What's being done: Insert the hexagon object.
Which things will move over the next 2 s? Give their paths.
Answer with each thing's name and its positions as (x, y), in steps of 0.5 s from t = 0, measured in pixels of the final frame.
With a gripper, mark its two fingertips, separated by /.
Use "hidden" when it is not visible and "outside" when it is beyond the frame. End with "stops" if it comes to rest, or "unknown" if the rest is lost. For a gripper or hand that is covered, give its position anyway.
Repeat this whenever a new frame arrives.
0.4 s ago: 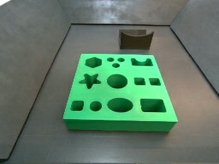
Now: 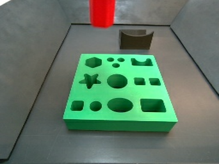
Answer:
red hexagonal peg: (102, 3) (95, 23) (95, 43) (95, 47) (91, 49)
robot gripper: outside (83, 15)/(106, 24) (86, 36)/(104, 45) (86, 39)/(102, 49) (82, 40)/(98, 50)

